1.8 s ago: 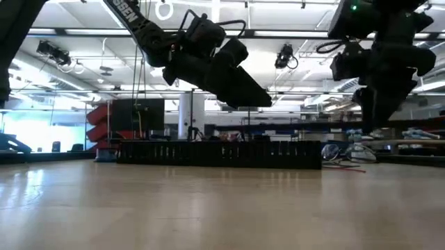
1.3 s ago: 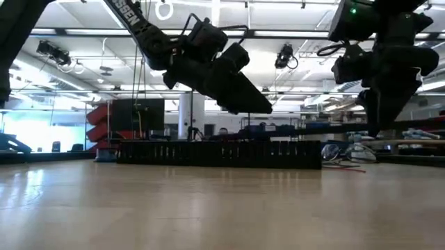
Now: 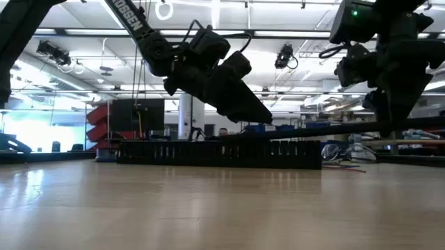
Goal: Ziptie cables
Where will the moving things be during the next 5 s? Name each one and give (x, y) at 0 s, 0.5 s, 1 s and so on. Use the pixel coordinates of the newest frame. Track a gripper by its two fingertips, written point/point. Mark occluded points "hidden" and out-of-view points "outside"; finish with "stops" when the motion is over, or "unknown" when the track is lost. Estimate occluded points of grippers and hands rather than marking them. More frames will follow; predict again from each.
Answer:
long black duct cover: (341, 130) (341, 130) (341, 130) (341, 130) (341, 130) (341, 131) (341, 132) (340, 139) (339, 143) stops
left gripper: (271, 122)/(269, 120) (271, 123)/(269, 121) (268, 128)/(268, 125) (267, 128)/(268, 125) (268, 132)/(269, 129) (270, 134)/(270, 131) stops
right gripper: (387, 137)/(382, 135) (387, 137)/(382, 135) (387, 137)/(382, 135) (387, 137)/(382, 135) (388, 137)/(383, 136) (391, 138)/(385, 137) (396, 138)/(383, 137) (376, 136)/(369, 134) (348, 142)/(345, 139) (332, 162)/(326, 160) (327, 153)/(321, 151)

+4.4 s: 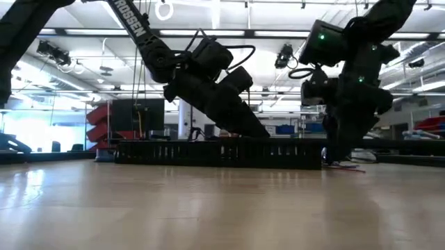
black slotted cable duct: (219, 153) (216, 153) (216, 153) (216, 153) (218, 152) (222, 152) (227, 153) stops
long black duct cover: (339, 143) (337, 144) (337, 144) (338, 144) (347, 131) (355, 123) (357, 124) (357, 124) (353, 125) (349, 125) (349, 126)
bundle of colored wires: (236, 160) (234, 160) (234, 160) (234, 160) (239, 159) (245, 158) (250, 160) stops
left gripper: (268, 138)/(269, 135) (267, 138)/(268, 135) (268, 130)/(268, 127) (270, 122)/(269, 119) (262, 115)/(262, 113) (256, 112)/(256, 109) (256, 113)/(256, 110) (255, 112)/(249, 111) (255, 111)/(235, 114) (256, 107)/(225, 114) (264, 103)/(232, 112)
right gripper: (333, 164)/(327, 162) (327, 153)/(321, 151) (329, 155)/(322, 152) (331, 157)/(324, 154) (341, 144)/(335, 145) (352, 135)/(344, 138) (359, 134)/(349, 139) (361, 135)/(347, 139) (353, 136)/(338, 139) (347, 138)/(331, 138) (346, 138)/(330, 139)

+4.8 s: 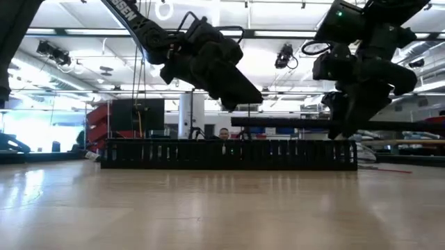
left gripper: (261, 102)/(231, 111) (267, 105)/(234, 114) (270, 107)/(236, 116) (272, 109)/(237, 118) (273, 111)/(238, 119) (272, 112)/(238, 120) (272, 112)/(238, 120) (273, 113)/(239, 121) (277, 117)/(243, 126) (274, 122)/(244, 130) (257, 125)/(231, 126)
right gripper: (347, 138)/(331, 139) (345, 139)/(329, 140) (344, 139)/(328, 139) (344, 137)/(328, 138) (346, 132)/(331, 134) (354, 132)/(339, 135) (355, 136)/(338, 139) (354, 138)/(337, 140) (353, 137)/(337, 140) (359, 134)/(343, 137) (360, 135)/(344, 137)

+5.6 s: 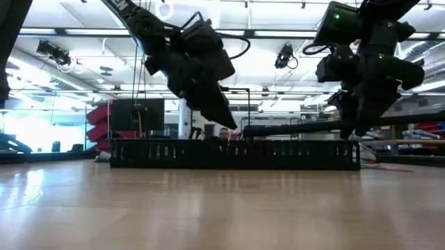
black slotted cable duct: (235, 154) (235, 154) (230, 153) (220, 151) (179, 143) (149, 145) (135, 153) stops
long black duct cover: (357, 124) (357, 124) (356, 123) (355, 123) (348, 119) (329, 116) (311, 119) (306, 121) (307, 122) (308, 123) (312, 126)
bundle of colored wires: (257, 160) (258, 160) (252, 160) (241, 158) (196, 149) (164, 153) (154, 161) stops
left gripper: (236, 128)/(216, 122) (221, 140)/(211, 135) (205, 145)/(203, 142) (188, 144)/(191, 140) (156, 137)/(166, 133) (134, 140)/(144, 137) (127, 147)/(138, 141) (145, 134)/(154, 129) (179, 110)/(182, 106) (202, 106)/(203, 103) (210, 113)/(211, 109)
right gripper: (360, 136)/(344, 138) (360, 136)/(344, 138) (359, 135)/(343, 138) (357, 134)/(341, 137) (350, 131)/(334, 134) (327, 128)/(313, 132) (309, 130)/(298, 135) (307, 133)/(296, 138) (309, 133)/(298, 140) (310, 134)/(299, 141) (314, 138)/(303, 144)

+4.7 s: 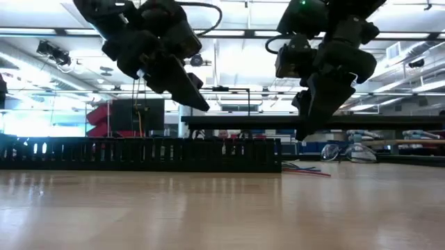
long black duct cover: (308, 122) (314, 129) (321, 135) (320, 136) (317, 132) (318, 132) (319, 132) (321, 133) (316, 127) (330, 131) (332, 131)
left gripper: (207, 111)/(209, 108) (212, 114)/(213, 110) (216, 116)/(217, 113) (218, 118)/(219, 115) (217, 120)/(218, 117) stops
right gripper: (310, 134)/(300, 140) (317, 141)/(306, 147) (324, 148)/(312, 154) (322, 148)/(309, 153) (318, 144)/(305, 149) (318, 144)/(306, 148) (318, 146)/(307, 149) (318, 147)/(308, 149) (317, 141)/(307, 144) (330, 145)/(318, 149) (334, 145)/(320, 149)

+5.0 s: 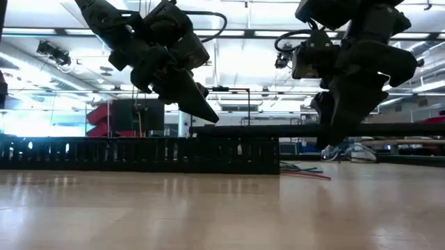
long black duct cover: (332, 131) (332, 131) (333, 131) (332, 131) (332, 132) (329, 131) (325, 131) (321, 130) (316, 128) (314, 127) (311, 127)
left gripper: (216, 123)/(218, 119) (217, 126)/(218, 123) (218, 129)/(219, 126) (215, 131)/(217, 128) (212, 135)/(214, 132) (213, 135)/(215, 132) (216, 133)/(218, 130) (219, 130)/(221, 127) (221, 128)/(222, 125) (220, 123)/(222, 120) (219, 121)/(222, 117)
right gripper: (334, 145)/(320, 149) (335, 145)/(321, 149) (336, 145)/(322, 149) (336, 146)/(321, 149) (336, 147)/(322, 150) (333, 146)/(320, 149) (327, 145)/(314, 147) (322, 143)/(309, 145) (315, 142)/(304, 144) (313, 141)/(303, 144) (310, 140)/(300, 144)

